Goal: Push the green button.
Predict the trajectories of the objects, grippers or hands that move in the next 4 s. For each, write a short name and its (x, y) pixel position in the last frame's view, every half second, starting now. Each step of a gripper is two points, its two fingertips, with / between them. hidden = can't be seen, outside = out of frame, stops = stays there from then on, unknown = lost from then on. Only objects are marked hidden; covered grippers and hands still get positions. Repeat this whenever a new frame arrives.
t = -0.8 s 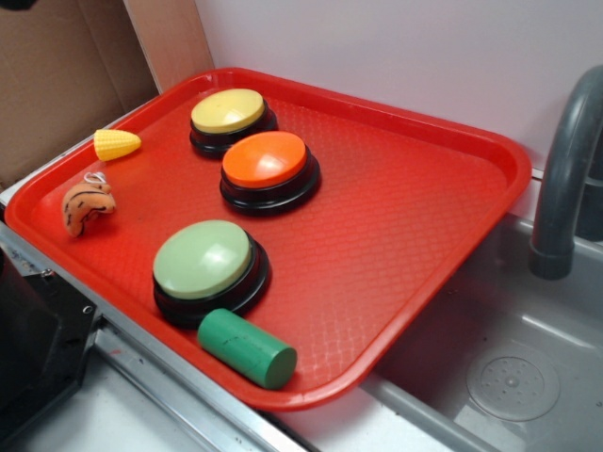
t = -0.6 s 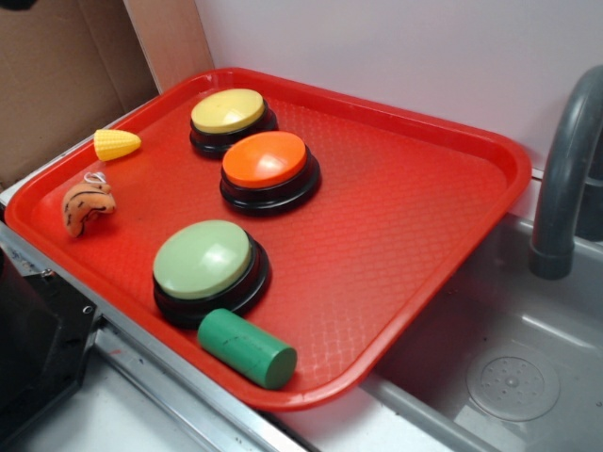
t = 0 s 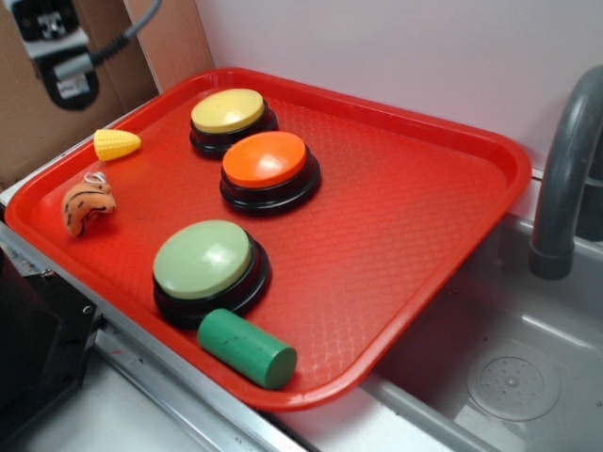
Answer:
robot's right gripper: (64, 63)/(91, 103) (154, 139)/(167, 192) (198, 206)/(211, 254) (195, 213)/(207, 260) (219, 225)/(232, 271) (208, 190)/(219, 243) (156, 135)/(168, 183) (97, 101)/(113, 144) (70, 70)/(94, 108)

